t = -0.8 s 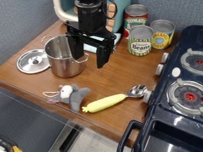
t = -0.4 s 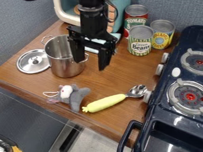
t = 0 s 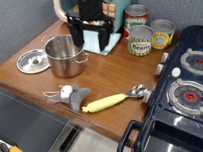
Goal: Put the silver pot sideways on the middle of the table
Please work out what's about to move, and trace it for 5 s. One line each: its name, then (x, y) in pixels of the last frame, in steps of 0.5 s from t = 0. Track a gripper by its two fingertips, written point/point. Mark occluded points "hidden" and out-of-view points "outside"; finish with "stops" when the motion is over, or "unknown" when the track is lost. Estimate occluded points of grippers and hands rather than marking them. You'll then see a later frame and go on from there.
silver pot: (65, 56) (65, 56) (65, 56) (65, 56) (65, 57) (65, 59) (68, 61) (88, 64) (99, 67) (96, 67) (89, 69)
black robot gripper: (79, 46)/(102, 50) (71, 42)/(94, 45) (74, 44)/(96, 49) (75, 49)/(92, 52) (77, 53)/(87, 56) (79, 55)/(84, 56) (80, 51)/(85, 52) (93, 50)/(98, 49) (97, 51)/(102, 50) (93, 52)/(98, 50) (86, 54)/(92, 53)

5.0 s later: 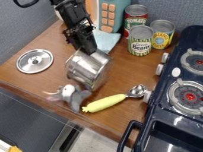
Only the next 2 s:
black robot gripper: (86, 54)/(92, 53) (78, 55)/(93, 53) (71, 51)/(92, 49) (64, 39)/(89, 42) (64, 40)/(90, 44)

